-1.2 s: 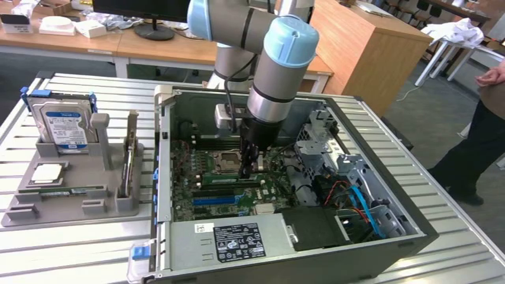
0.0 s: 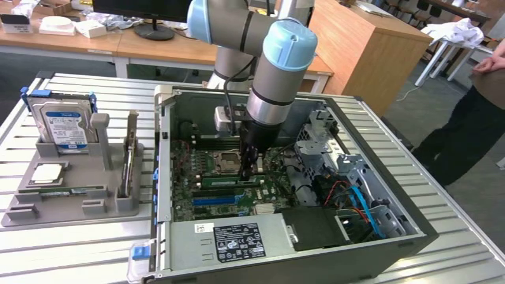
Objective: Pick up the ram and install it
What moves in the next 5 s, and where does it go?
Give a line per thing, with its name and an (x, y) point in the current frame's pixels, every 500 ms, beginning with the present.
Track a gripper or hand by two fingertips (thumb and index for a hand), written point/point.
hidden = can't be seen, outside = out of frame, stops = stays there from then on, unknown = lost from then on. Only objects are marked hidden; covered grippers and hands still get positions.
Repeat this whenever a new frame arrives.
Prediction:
black robot gripper: (244, 181)/(243, 177) (245, 178)/(244, 175) (245, 176)/(245, 172) (246, 173)/(245, 170) (247, 170)/(246, 167) (248, 166)/(247, 163) (249, 162)/(249, 159) (251, 157)/(251, 154) (253, 153)/(252, 149) (254, 148)/(254, 145) (256, 144)/(255, 140)
human hand on the left: (476, 64)/(473, 69) (474, 62)/(470, 68) (471, 61)/(468, 66) (469, 59)/(466, 65) (467, 58)/(463, 63) (466, 57)/(462, 63) (466, 57)/(462, 63) (468, 59)/(464, 64) stops
human hand on the right: (483, 65)/(475, 71) (481, 63)/(473, 69) (478, 61)/(470, 67) (476, 59)/(468, 66) (473, 57)/(466, 64) (472, 56)/(464, 63) (472, 57)/(465, 64) (474, 58)/(466, 65) stops

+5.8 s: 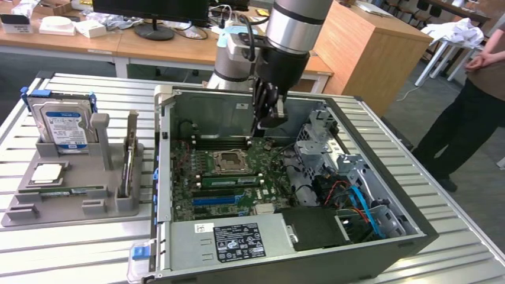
black robot gripper: (258, 136)/(257, 133) (258, 135)/(258, 132) (259, 134)/(258, 131) (259, 134)/(258, 131) (259, 134)/(258, 131) (259, 133)/(258, 130) (259, 133)/(258, 130) (262, 133)/(261, 130) (264, 133)/(263, 130) (267, 133)/(267, 130) (271, 133)/(270, 130)

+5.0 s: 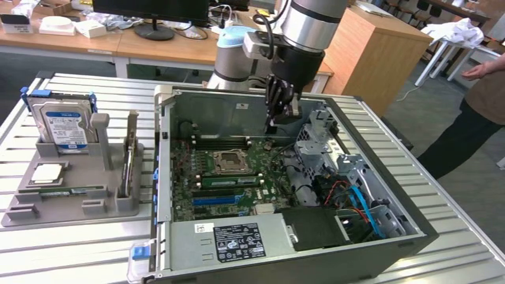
black robot gripper: (271, 133)/(270, 130) (273, 133)/(273, 130) (275, 133)/(274, 130) (274, 134)/(273, 132) (273, 136)/(272, 134) (272, 138)/(271, 136) (272, 139)/(271, 136) (272, 139)/(271, 137) (271, 141)/(270, 139) stops

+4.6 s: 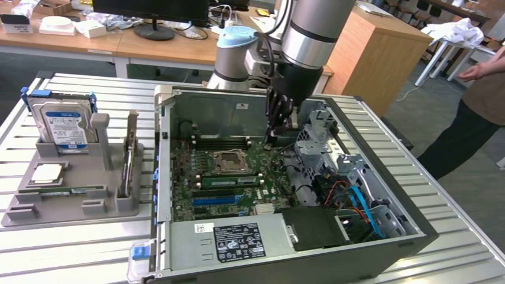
black robot gripper: (271, 143)/(270, 140) (270, 145)/(269, 142) (269, 147)/(268, 145) (268, 151)/(267, 148) (267, 153)/(266, 151) (266, 155)/(265, 153) (266, 156)/(265, 154) (265, 157)/(265, 155) (265, 158)/(264, 155) stops

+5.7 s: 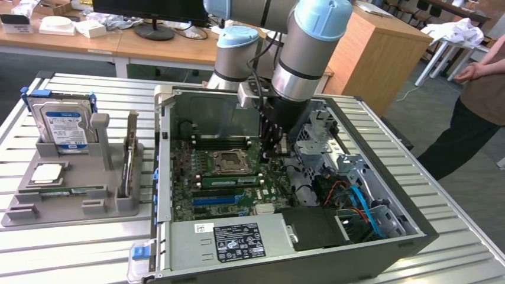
black robot gripper: (264, 163)/(263, 161) (263, 165)/(262, 162) (262, 166)/(262, 163) (262, 167)/(261, 165) (261, 168)/(260, 166) (261, 168)/(260, 166) (261, 168)/(260, 166) (260, 169)/(260, 167) (260, 171)/(259, 168) stops
human hand on the left: (458, 73)/(453, 78) (457, 74)/(452, 79) (456, 76)/(450, 81) (454, 75)/(448, 80) (450, 67)/(446, 73) (449, 64)/(446, 69) (452, 65)/(449, 71) (457, 70)/(455, 77) (466, 79)/(465, 86) (469, 83)/(471, 91) (468, 84)/(470, 92)
human hand on the right: (466, 72)/(458, 80) (465, 72)/(456, 80) (464, 73)/(455, 82) (461, 73)/(453, 82) (457, 68)/(449, 76) (456, 64)/(448, 72) (458, 66)/(451, 74) (463, 71)/(457, 79) (473, 79)/(467, 88) (478, 85)/(472, 93) (479, 86)/(472, 94)

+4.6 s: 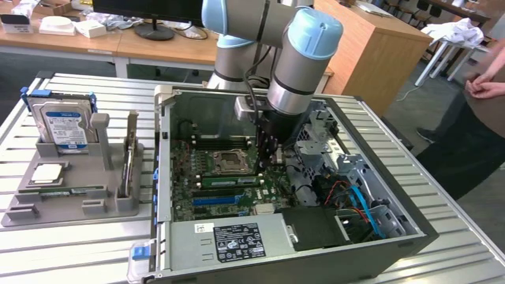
human hand on the left: (469, 84)/(471, 92) (467, 84)/(470, 92) (465, 83)/(468, 92) (463, 83)/(467, 92) (466, 81)/(470, 90) (474, 77)/(477, 85) (476, 72)/(479, 80) (471, 67)/(475, 74) (454, 62)/(457, 69) (443, 60)/(447, 66) (438, 59)/(443, 65)
human hand on the right: (478, 85)/(473, 94) (479, 86)/(472, 94) (477, 85)/(470, 94) (476, 84)/(469, 92) (479, 82)/(472, 90) (486, 79)/(478, 86) outside outside outside outside outside

